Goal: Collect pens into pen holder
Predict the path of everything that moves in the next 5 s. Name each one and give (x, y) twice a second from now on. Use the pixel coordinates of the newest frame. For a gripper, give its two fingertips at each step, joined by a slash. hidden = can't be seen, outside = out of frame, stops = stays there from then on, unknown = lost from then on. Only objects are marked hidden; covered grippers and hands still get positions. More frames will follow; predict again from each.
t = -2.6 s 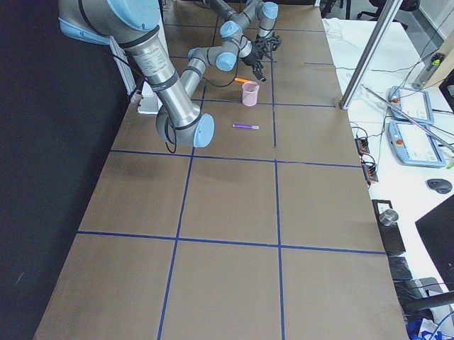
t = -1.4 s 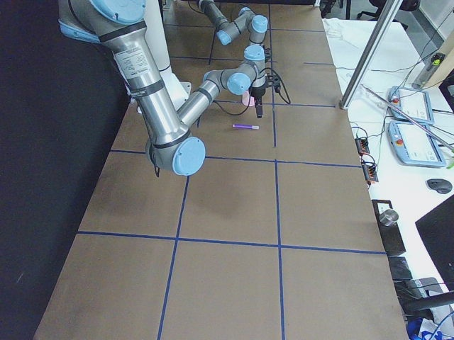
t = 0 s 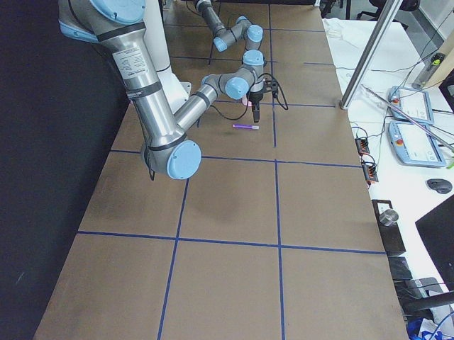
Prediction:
robot's left gripper: (246, 79)/(240, 85) (247, 79)/(242, 84) (246, 80)/(242, 84) (245, 81)/(243, 83) (246, 81)/(244, 82) (251, 70)/(250, 72) (256, 65)/(255, 66) (260, 66)/(258, 66) (263, 67)/(261, 67) (265, 69)/(263, 69) (265, 71)/(263, 70)
robot's right gripper: (255, 109)/(256, 122) (255, 108)/(257, 121) (256, 107)/(258, 120) (257, 106)/(258, 120) (257, 106)/(259, 119) (257, 106)/(258, 120) (249, 109)/(250, 122) (244, 111)/(245, 123) (244, 112)/(245, 124) (242, 115)/(243, 127) (242, 120)/(243, 132)

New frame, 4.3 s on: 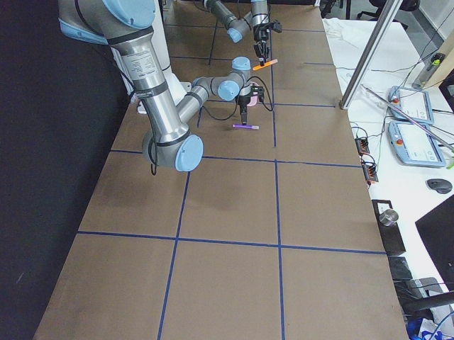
orange pen: (265, 65) (266, 67) (264, 70) (260, 75) (257, 79) (255, 84) (253, 89) (252, 93) stops
robot's left gripper: (264, 68)/(263, 68) (265, 70)/(263, 69) (263, 74)/(262, 74) (256, 82)/(255, 81) (255, 84)/(254, 83) (255, 84)/(254, 83) (258, 83)/(254, 82) (263, 80)/(254, 76) (270, 68)/(263, 65) (270, 53)/(266, 52) (268, 50)/(264, 49)

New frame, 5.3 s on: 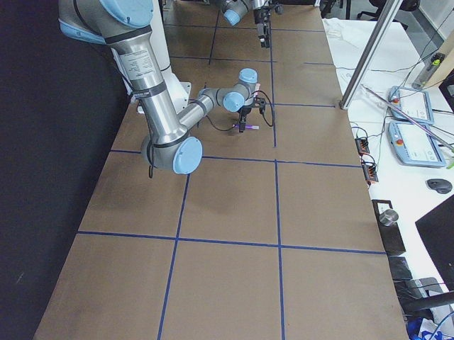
purple pen: (245, 127) (245, 127) (245, 127) (245, 127) (246, 125) (250, 118) (253, 111) (263, 93) (269, 79) (271, 73) (267, 73)
robot's left gripper: (268, 50)/(264, 49) (268, 50)/(264, 49) (268, 50)/(264, 49) (268, 50)/(264, 49) (268, 49)/(264, 49) (268, 49)/(265, 48) (268, 49)/(265, 48) (266, 49)/(263, 49) (266, 42)/(266, 44) (269, 28)/(268, 34) (273, 13)/(270, 20)
robot's right gripper: (241, 120)/(241, 132) (241, 121)/(240, 133) (241, 124)/(240, 132) (241, 124)/(241, 130) (241, 125)/(241, 129) (241, 125)/(241, 127) (247, 112)/(247, 114) (258, 91)/(258, 94) (266, 78)/(266, 80) (266, 73)/(266, 75) (263, 72)/(263, 74)

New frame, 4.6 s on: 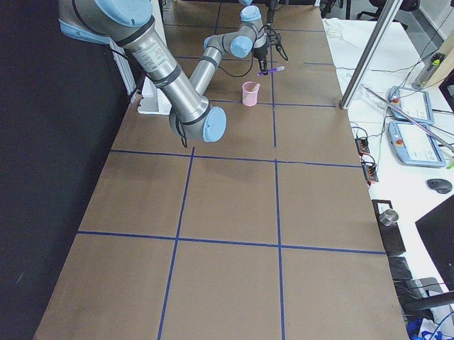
purple pen: (271, 72) (266, 74) (261, 76) (257, 79) (253, 84) (250, 88) hidden hidden hidden (250, 93) (250, 93)
robot's left gripper: (270, 25)/(268, 31) (274, 11)/(270, 18) (273, 7)/(269, 13) (273, 6)/(269, 12) (274, 5)/(270, 11) (274, 4)/(270, 10) (274, 2)/(269, 8) outside/(268, 1) outside stops
robot's right gripper: (266, 72)/(266, 75) (261, 73)/(261, 75) (254, 83)/(255, 85) (253, 80)/(254, 82) (252, 80)/(253, 82) (252, 77)/(253, 85) (260, 74)/(262, 85) (272, 102)/(276, 114) (275, 149)/(282, 166) (276, 198)/(284, 220) (270, 225)/(278, 251)

